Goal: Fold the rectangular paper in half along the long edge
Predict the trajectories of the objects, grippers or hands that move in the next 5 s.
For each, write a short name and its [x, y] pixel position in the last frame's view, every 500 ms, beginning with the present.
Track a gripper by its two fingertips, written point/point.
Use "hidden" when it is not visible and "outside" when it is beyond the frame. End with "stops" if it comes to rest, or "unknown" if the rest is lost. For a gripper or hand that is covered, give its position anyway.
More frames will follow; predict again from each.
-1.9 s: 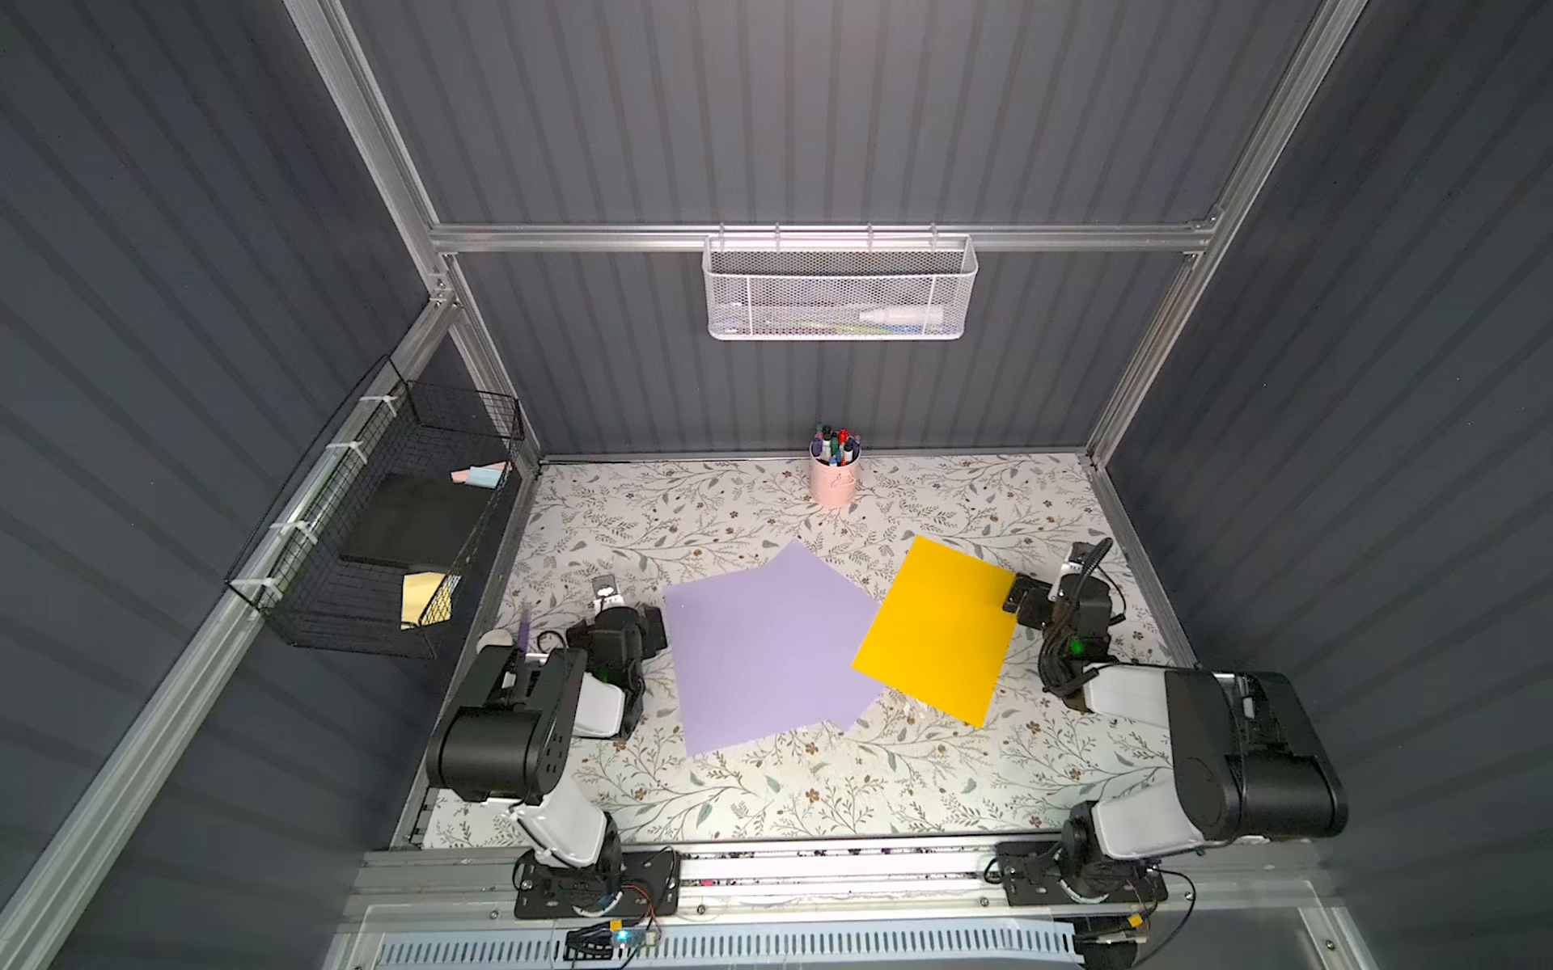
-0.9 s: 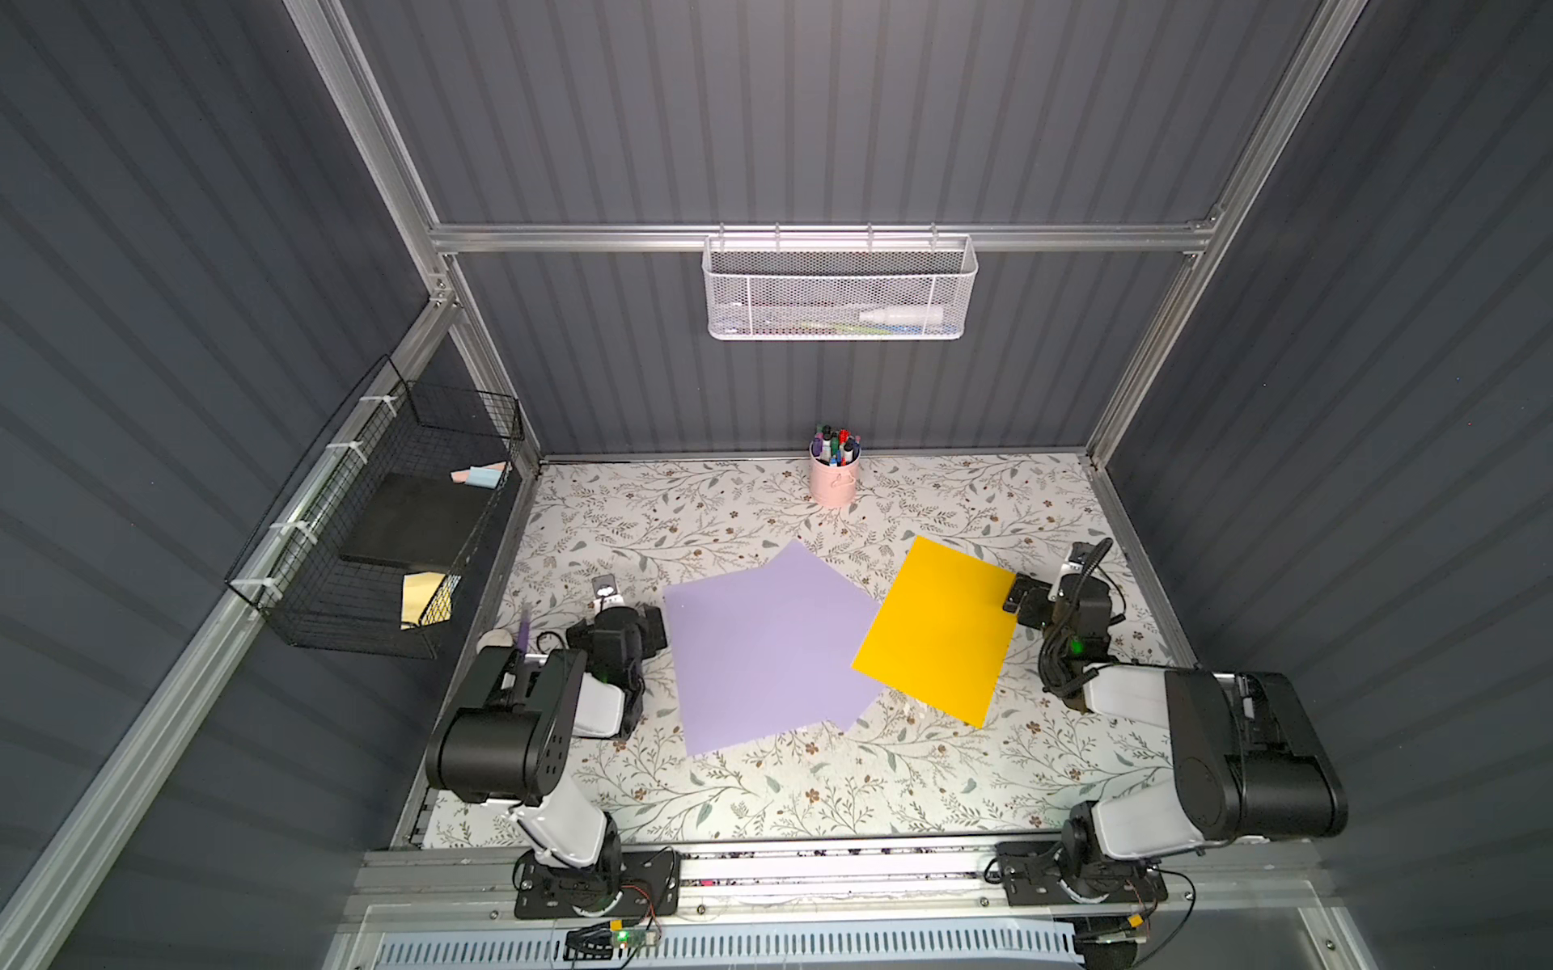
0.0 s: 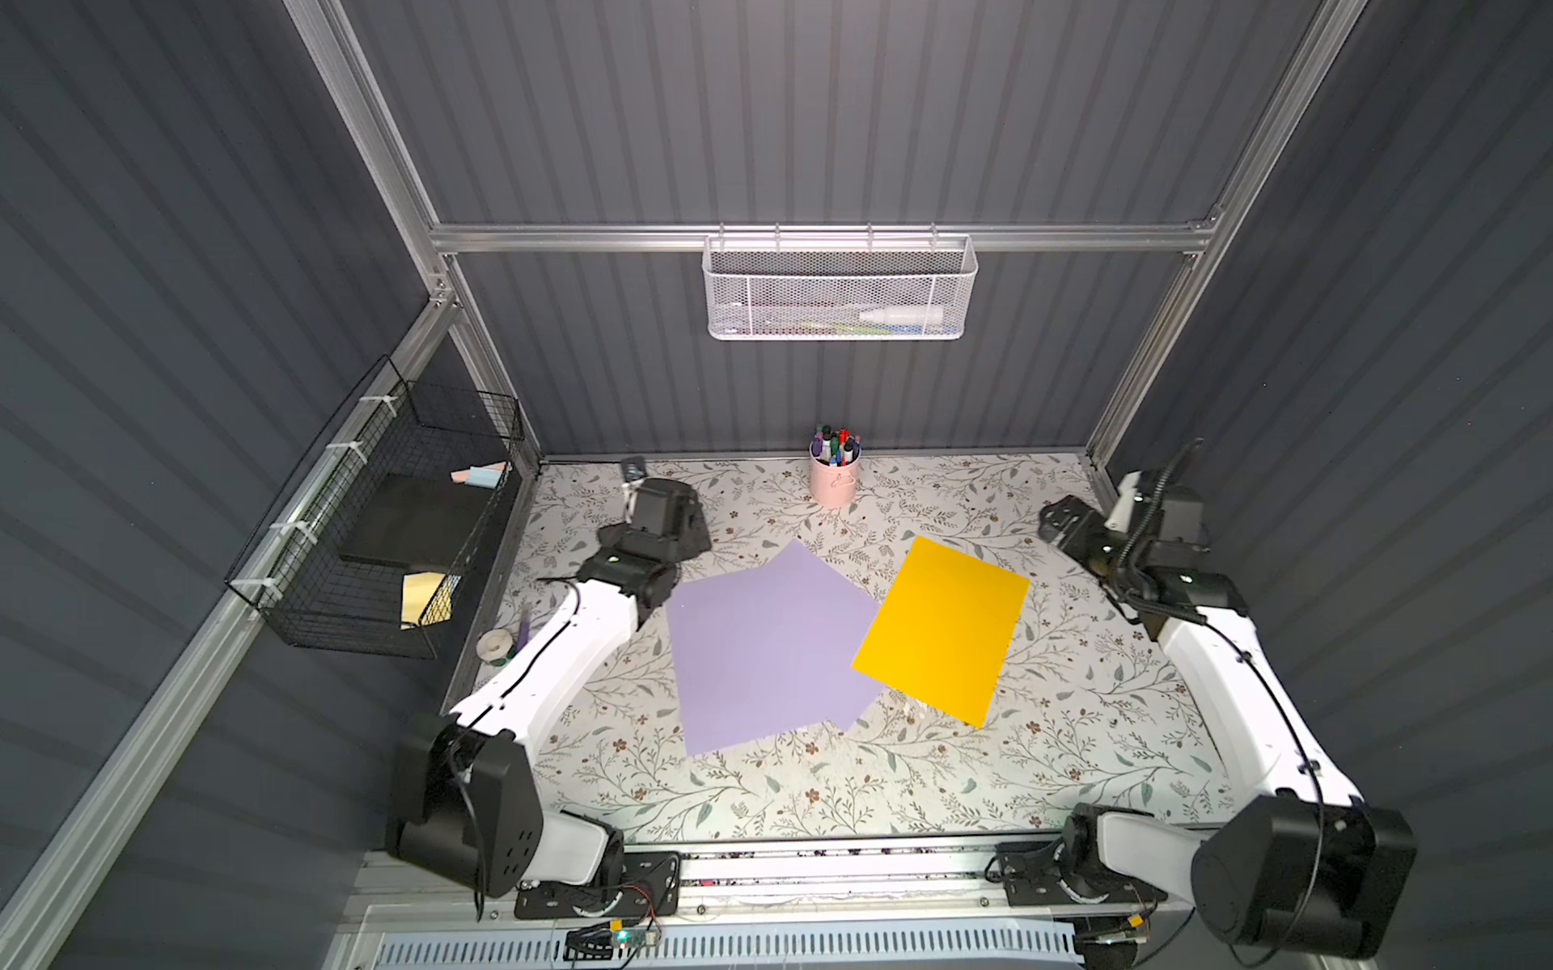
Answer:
yellow paper sheet: [941, 628] [941, 628] [941, 628] [941, 628] [941, 628] [925, 609] [932, 616] [939, 623] [939, 623] [920, 604] [929, 593]
robot's left gripper: [621, 532]/[683, 515] [781, 535]/[829, 537] [883, 588]/[919, 597] [889, 617]/[908, 623] [887, 625]/[888, 625] stops
robot's right gripper: [1045, 511]/[1092, 546] [974, 594]/[1017, 631] [969, 624]/[1014, 661] [969, 624]/[1013, 661] [960, 619]/[1001, 656] [929, 595]/[963, 629] [916, 541]/[942, 573] [1010, 572]/[1039, 616] [976, 606]/[1007, 648] [924, 575]/[950, 612] [911, 518]/[929, 552]

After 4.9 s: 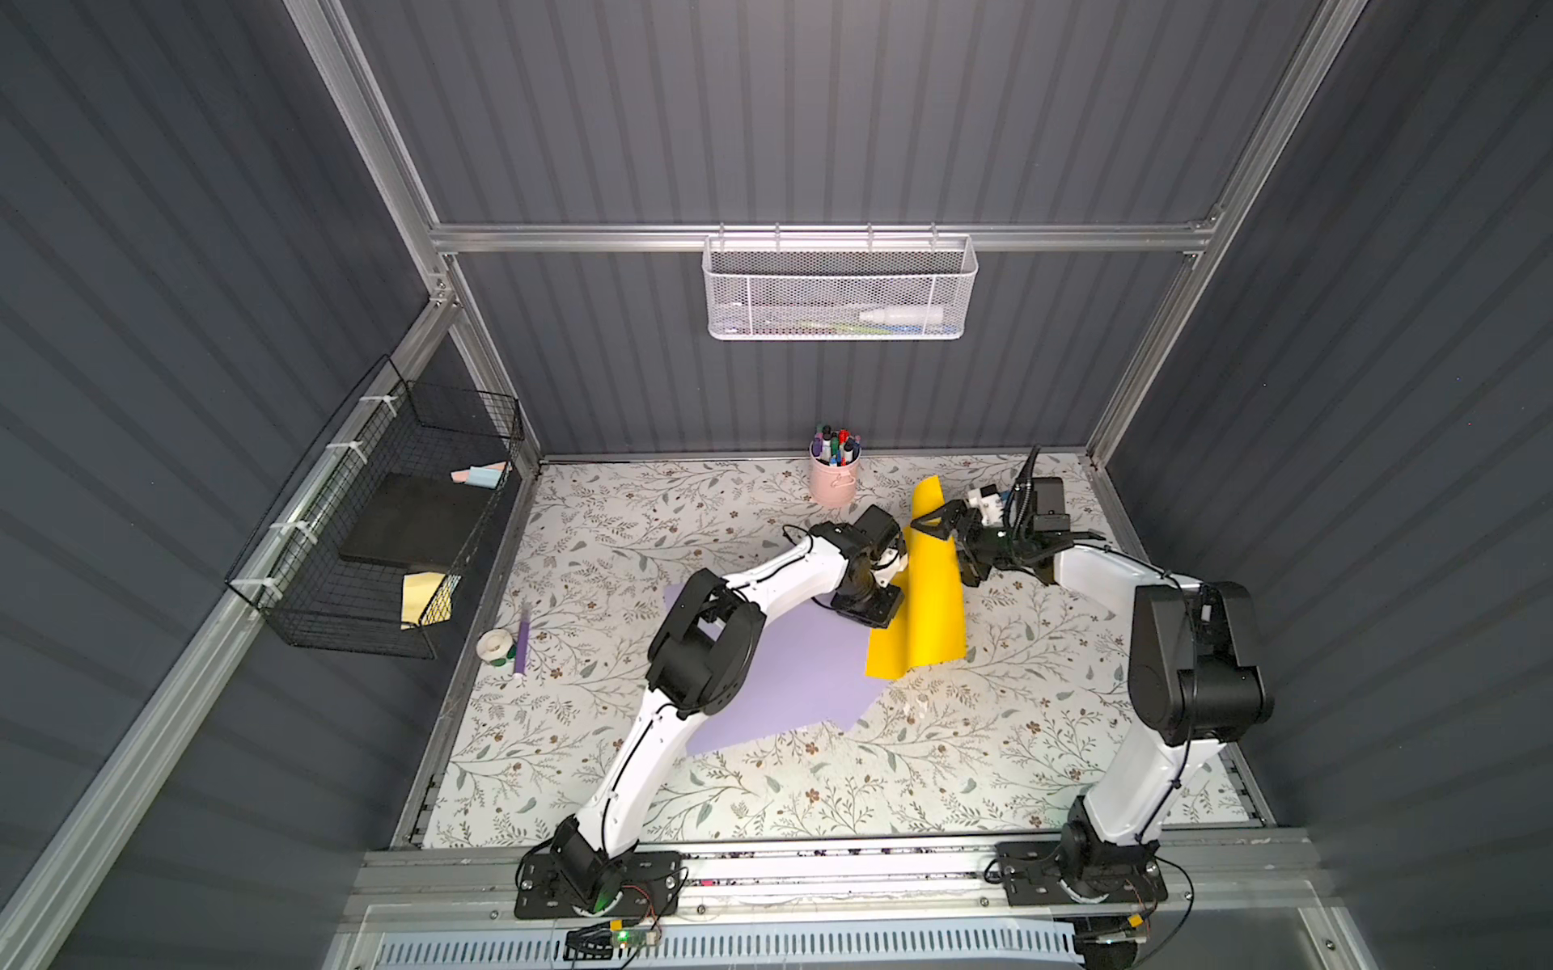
robot's right gripper: [912, 525]/[930, 560] [915, 532]/[939, 564] [985, 581]/[1017, 620] [970, 594]/[1002, 631] [931, 573]/[956, 607] [900, 563]/[921, 597] [896, 527]/[909, 560] [917, 562]/[931, 587] [922, 586]/[936, 607] [924, 608]/[937, 630] [929, 591]/[940, 611]

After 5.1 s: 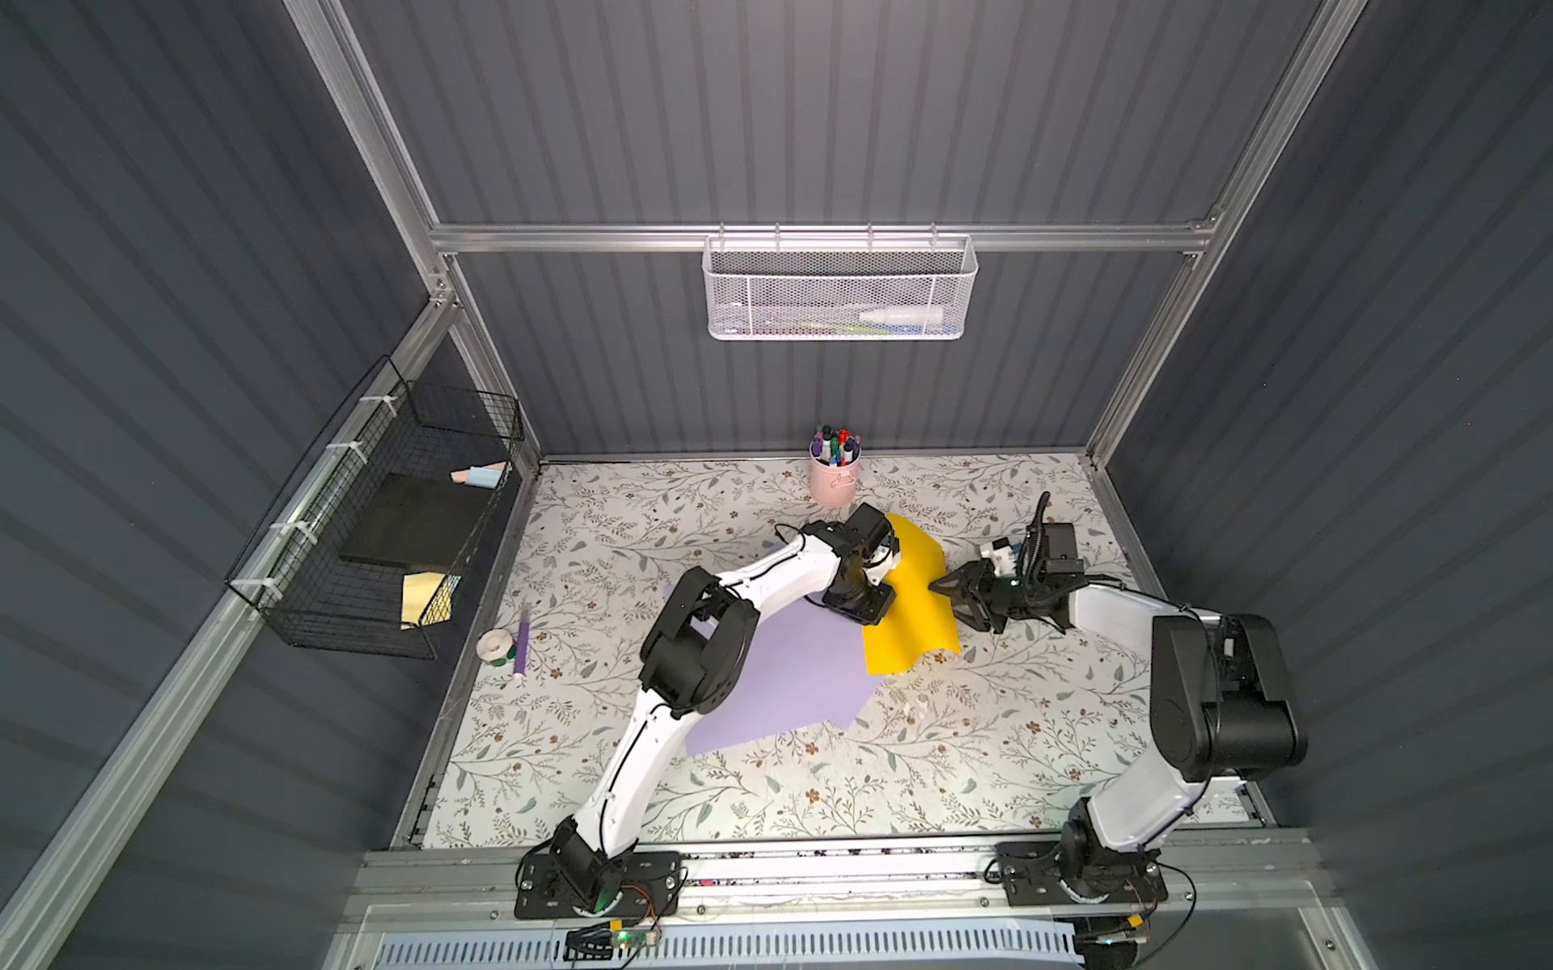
yellow paper sheet: [912, 599] [912, 594] [922, 597] [925, 597] [920, 592] [916, 588] [904, 621] [890, 649] stops
robot's left gripper: [876, 623]/[877, 624] [876, 623]/[877, 624] [876, 623]/[877, 624] [876, 624]/[877, 624] [876, 624]/[877, 624] [876, 624]/[877, 624] [862, 637]/[863, 638] [876, 621]/[877, 621] [875, 653]/[876, 652] stops
robot's right gripper: [929, 587]/[940, 606] [936, 575]/[944, 587] [940, 592]/[950, 604] [990, 623]/[1015, 652] [936, 604]/[960, 630] [933, 602]/[944, 613] [925, 641]/[932, 646] [926, 680]/[935, 685] [905, 692]/[922, 702] [904, 672]/[937, 691] [907, 654]/[929, 667]

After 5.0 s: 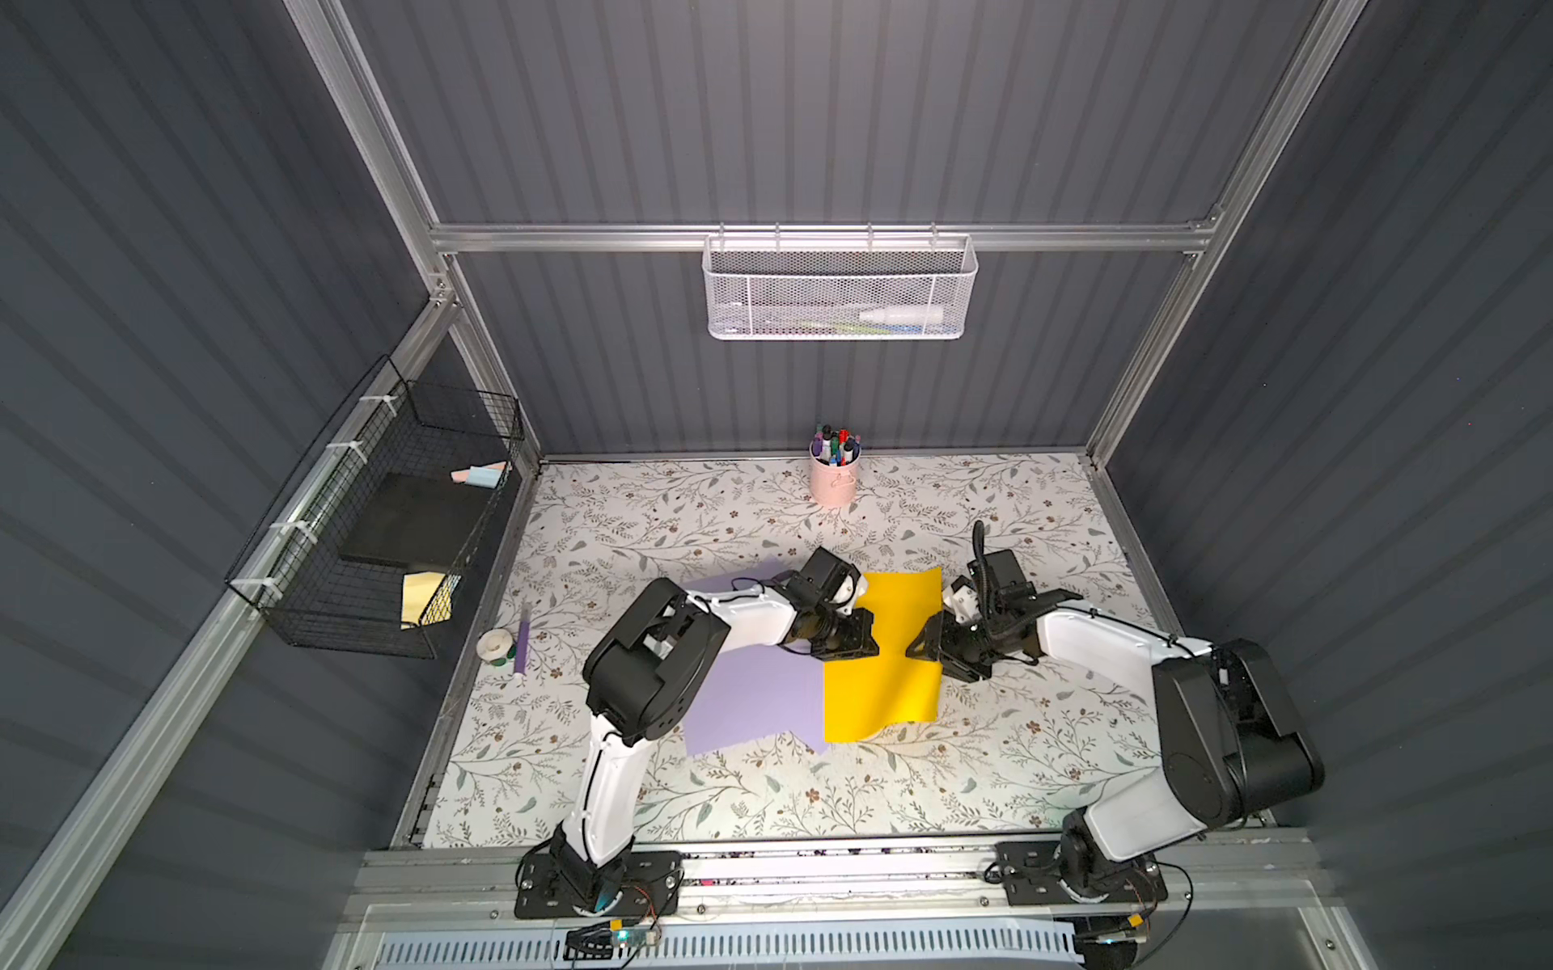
robot's left gripper: [877, 655]/[878, 655] [877, 655]/[878, 655] [878, 655]/[879, 655] [878, 656]/[879, 656] [878, 656]/[879, 656] [878, 656]/[879, 656] [874, 655]/[884, 654] [848, 633]/[849, 633] [832, 660]/[833, 660] stops
robot's right gripper: [907, 654]/[929, 667] [923, 660]/[938, 669] [931, 675]/[949, 685] [923, 659]/[935, 665] [927, 652]/[935, 656] [940, 653]/[941, 653] [938, 653]/[939, 653] [943, 657]/[944, 657] [944, 657]/[945, 658] [930, 644]/[930, 644] [887, 651]/[888, 651]

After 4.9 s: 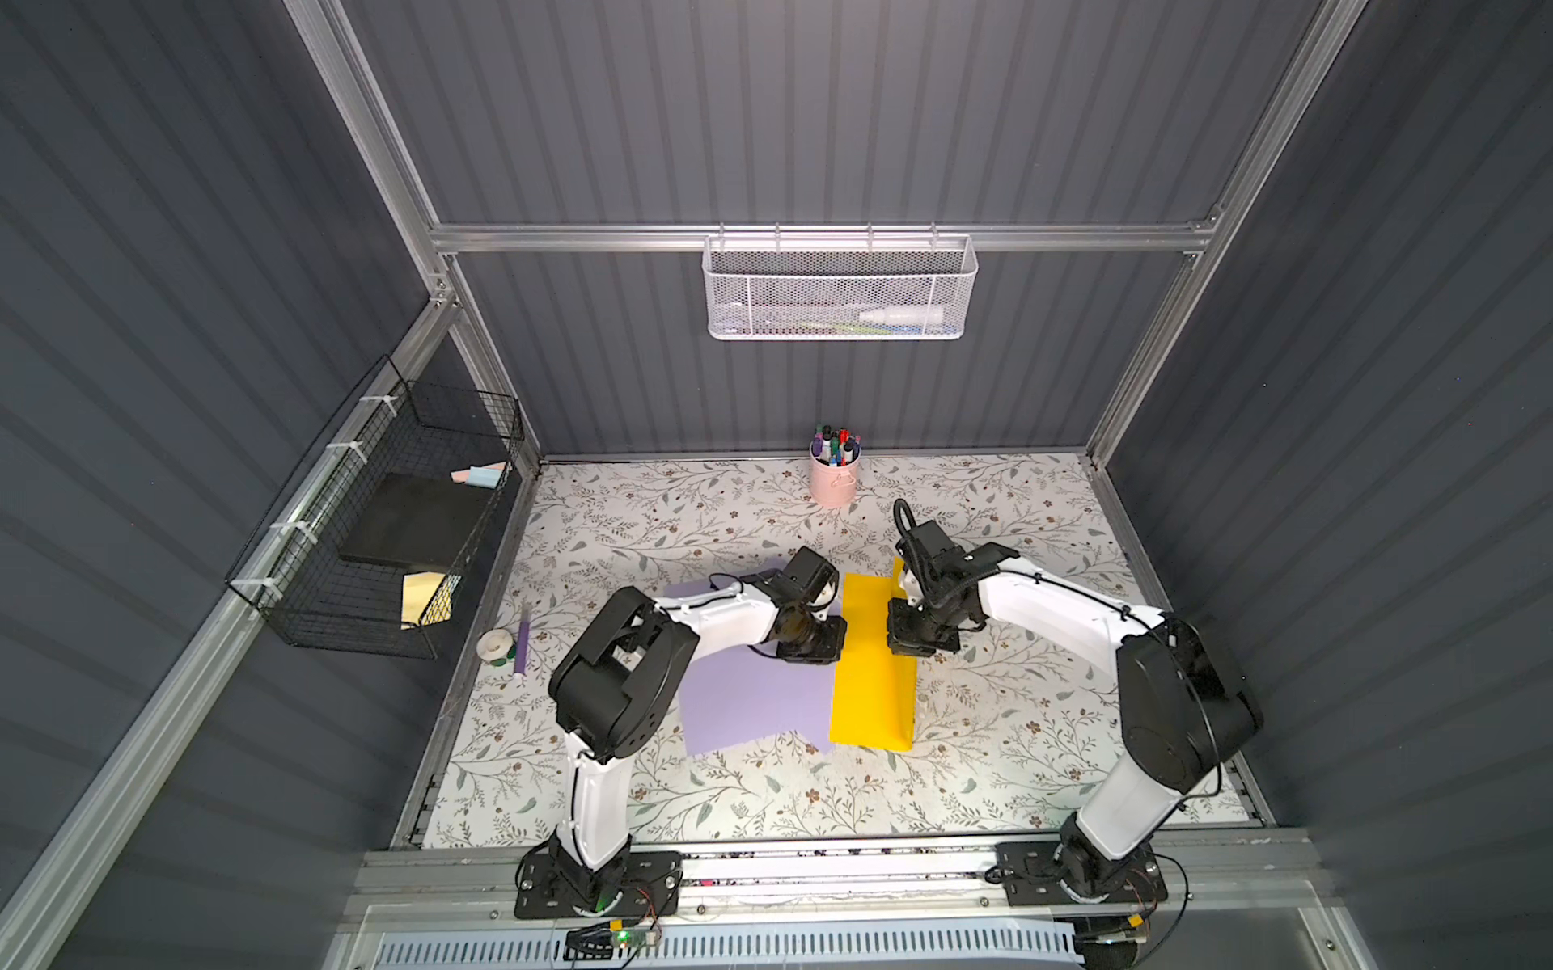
robot's left gripper: [839, 658]/[839, 658] [839, 658]/[840, 658] [839, 658]/[840, 658] [841, 658]/[842, 658] [841, 658]/[842, 658] [841, 658]/[842, 658] [841, 658]/[843, 658] [840, 673]/[841, 673] [825, 660]/[826, 660] [833, 615]/[834, 615] [836, 628]/[836, 628]
robot's right gripper: [894, 651]/[895, 651] [867, 651]/[868, 651] [859, 658]/[860, 658] [846, 655]/[863, 660] [853, 658]/[855, 658] stops

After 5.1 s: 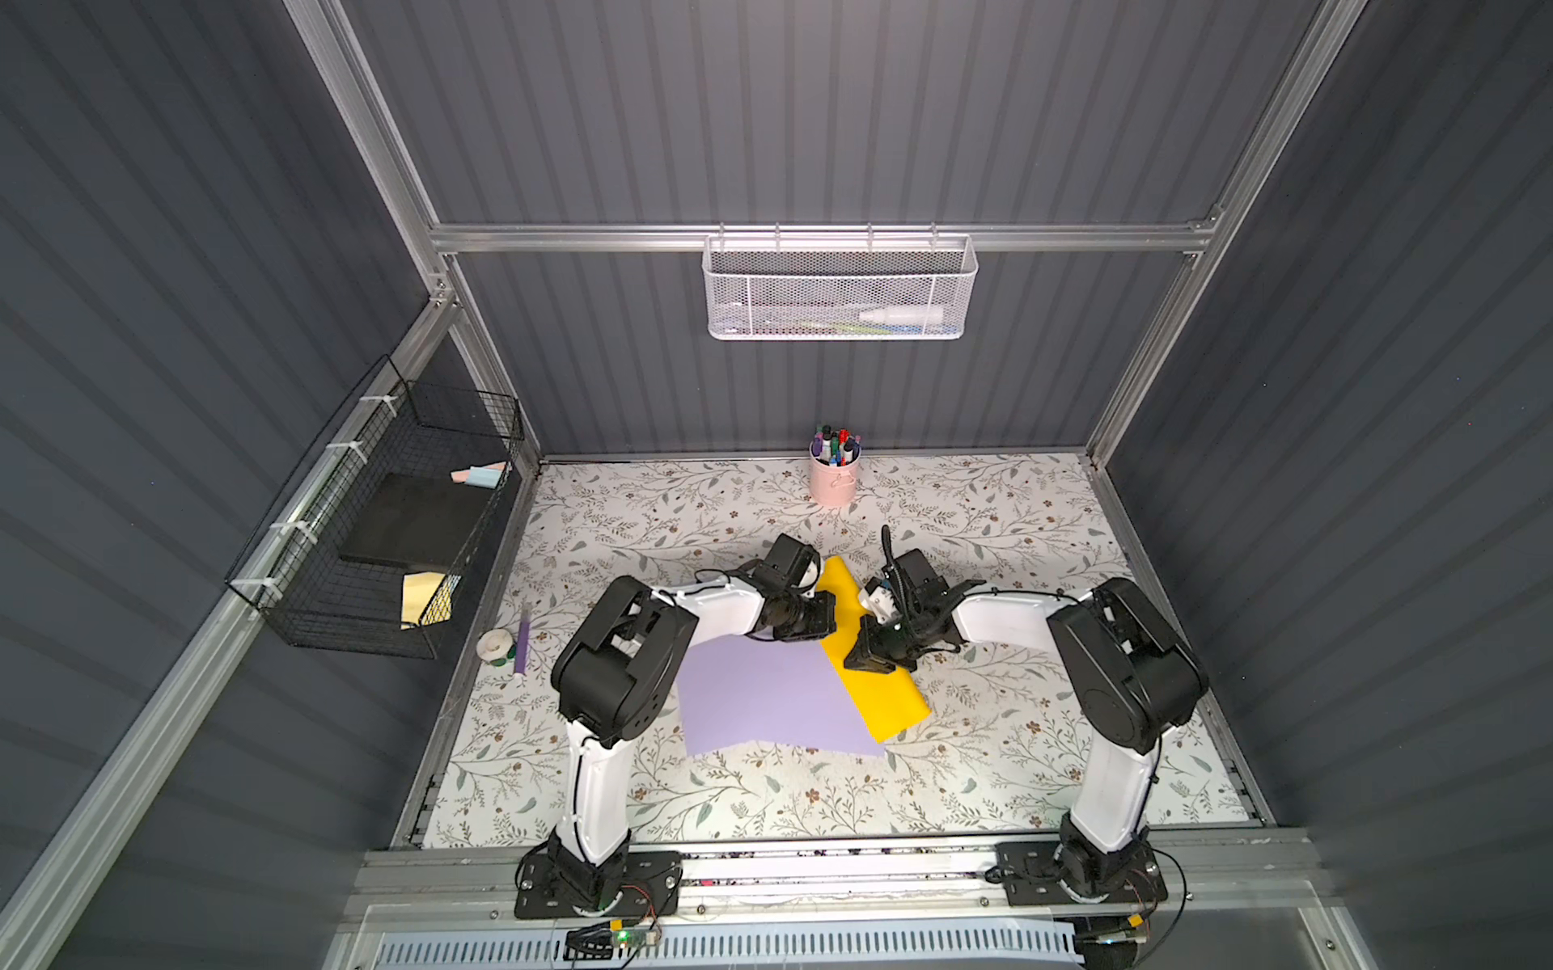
robot's right gripper: [846, 667]/[846, 667] [867, 606]/[884, 614] [872, 590]/[878, 596] [850, 593]/[857, 597] [843, 595]/[849, 599] [842, 604]/[849, 607] stops

